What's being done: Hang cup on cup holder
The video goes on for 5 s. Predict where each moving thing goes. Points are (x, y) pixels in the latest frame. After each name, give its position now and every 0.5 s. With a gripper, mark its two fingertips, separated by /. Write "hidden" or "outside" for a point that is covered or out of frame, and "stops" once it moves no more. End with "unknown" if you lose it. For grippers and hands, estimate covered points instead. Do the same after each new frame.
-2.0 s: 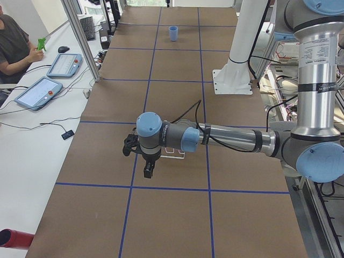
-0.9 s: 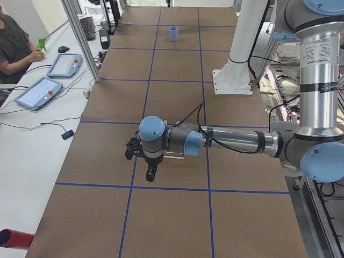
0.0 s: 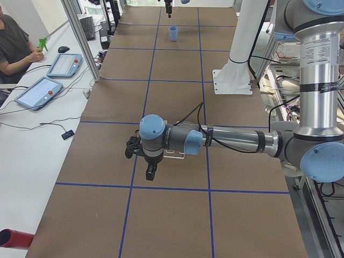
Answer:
light blue cup: (174, 33) (174, 33) (174, 33) (174, 33) (174, 33) (171, 32) (167, 30) (165, 31) (166, 33) (167, 34) (166, 31)
robot's left gripper: (152, 177)/(157, 159) (151, 177)/(156, 159) (151, 176)/(156, 159) (150, 176)/(156, 158) (150, 176)/(156, 158) (150, 176)/(156, 158) (149, 174)/(155, 156) (146, 154)/(150, 136) (144, 120)/(146, 102) (136, 105)/(140, 88) (142, 91)/(144, 74)
robot's right gripper: (170, 17)/(168, 13) (171, 25)/(170, 21) (173, 28)/(172, 24) (174, 29)/(173, 25) (174, 29)/(173, 28) (173, 26)/(172, 26) (169, 25)/(169, 25) (166, 27)/(166, 27) (170, 31)/(170, 31) stops

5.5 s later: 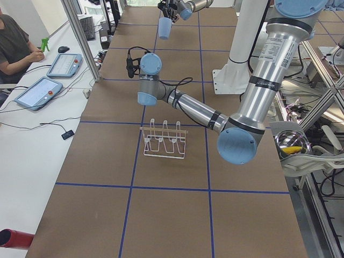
light blue cup: (164, 28) (167, 26) (169, 24) (169, 22) (168, 20) (169, 20) (169, 19) (170, 19) (168, 19) (164, 20) (157, 37)
robot's left gripper: (149, 77)/(148, 60) (160, 62)/(155, 46) (164, 46)/(156, 32) (166, 40)/(156, 28) (169, 36)/(158, 24) (172, 35)/(162, 24) (174, 33)/(163, 21) (172, 30)/(164, 21) (173, 29)/(165, 20) (169, 28)/(162, 19) (155, 42)/(150, 29)
robot's right gripper: (169, 27)/(169, 27) (171, 25)/(172, 26) (173, 24)/(174, 24) (172, 21)/(173, 22) (172, 22)/(173, 23) (172, 23)/(173, 23) (173, 23)/(173, 23) (173, 23)/(174, 24) (171, 21)/(176, 27) (164, 15)/(172, 28) (160, 16)/(165, 27)

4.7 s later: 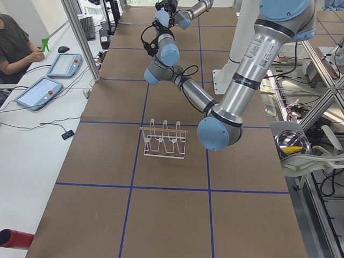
light blue cup: (162, 20) (153, 46) (144, 73) (134, 95) (128, 108) (136, 109) (143, 110) (150, 112) (150, 115) (150, 118) (152, 122)
robot's left gripper: (164, 31)/(157, 21) (151, 51)/(147, 38) (144, 83)/(143, 69) (131, 103)/(133, 90) (128, 114)/(131, 102) (142, 112)/(144, 102) (146, 110)/(148, 101) (148, 112)/(150, 103) (149, 115)/(151, 106) (148, 119)/(150, 111) (149, 123)/(151, 114)
robot's right gripper: (162, 14)/(168, 27) (158, 16)/(161, 25) (153, 10)/(155, 16) (154, 10)/(155, 13) (153, 9)/(153, 8) (154, 9)/(153, 7) (155, 10)/(155, 8) (156, 11)/(156, 8) (158, 11)/(158, 9) (159, 12)/(159, 10) (162, 12)/(161, 9)

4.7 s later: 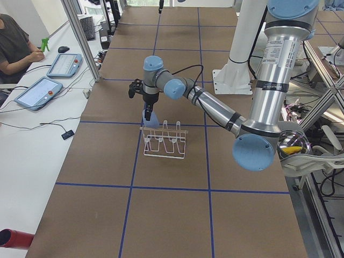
light blue cup: (150, 119) (152, 124) (153, 125) (153, 125) (154, 126) hidden hidden hidden hidden hidden hidden
robot's left gripper: (148, 120)/(150, 112) (149, 124)/(151, 115) (151, 125)/(153, 117) (150, 126)/(152, 117) (150, 121)/(153, 109) (146, 120)/(151, 108) (140, 146)/(148, 132) (155, 170)/(160, 152) (163, 172)/(166, 153) stops
robot's right gripper: (160, 13)/(160, 10) (163, 11)/(162, 8) (166, 7)/(164, 4) (168, 4)/outside stops

